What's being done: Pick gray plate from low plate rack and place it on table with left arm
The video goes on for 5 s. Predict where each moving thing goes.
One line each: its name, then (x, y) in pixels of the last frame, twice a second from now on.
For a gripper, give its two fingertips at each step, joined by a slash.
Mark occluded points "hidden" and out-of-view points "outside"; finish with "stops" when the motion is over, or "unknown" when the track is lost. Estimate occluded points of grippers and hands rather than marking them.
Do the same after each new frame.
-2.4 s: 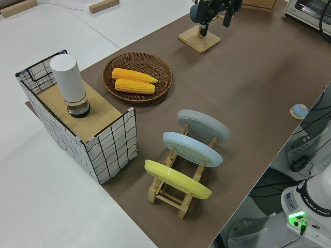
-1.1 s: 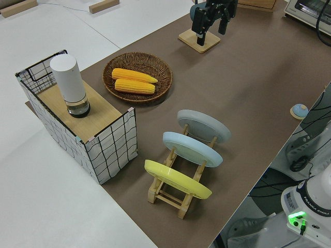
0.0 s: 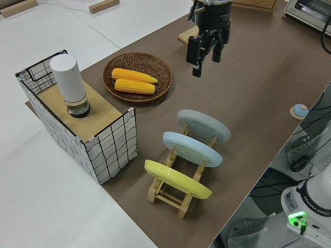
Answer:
gray plate: (204, 127) (204, 127) (204, 127) (204, 127) (204, 125) (207, 114) (209, 104) (215, 92) (234, 78) (252, 65) hidden
black robot gripper: (197, 76)/(216, 62) (191, 114)/(211, 96) (193, 124)/(209, 108) (196, 127)/(208, 113) (198, 129)/(207, 116) (201, 116)/(208, 107) (204, 104)/(209, 97) (211, 91)/(214, 87) (229, 81)/(232, 77) (247, 74)/(250, 69) (246, 100)/(249, 95)

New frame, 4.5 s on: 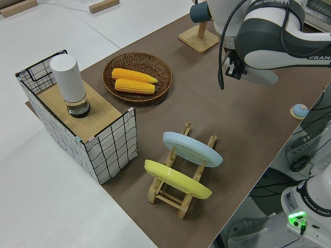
gray plate: (252, 65) hidden hidden hidden (253, 100) (253, 100) (252, 103) (249, 107) (247, 112) stops
black robot gripper: (247, 72)/(250, 67) (246, 98)/(249, 93) (247, 104)/(249, 100) (248, 105)/(250, 101) (249, 106)/(252, 101) (249, 107)/(253, 100) (243, 107)/(251, 96) (234, 105)/(247, 91) (224, 103)/(244, 85) (218, 85)/(239, 69) (212, 64)/(235, 51)

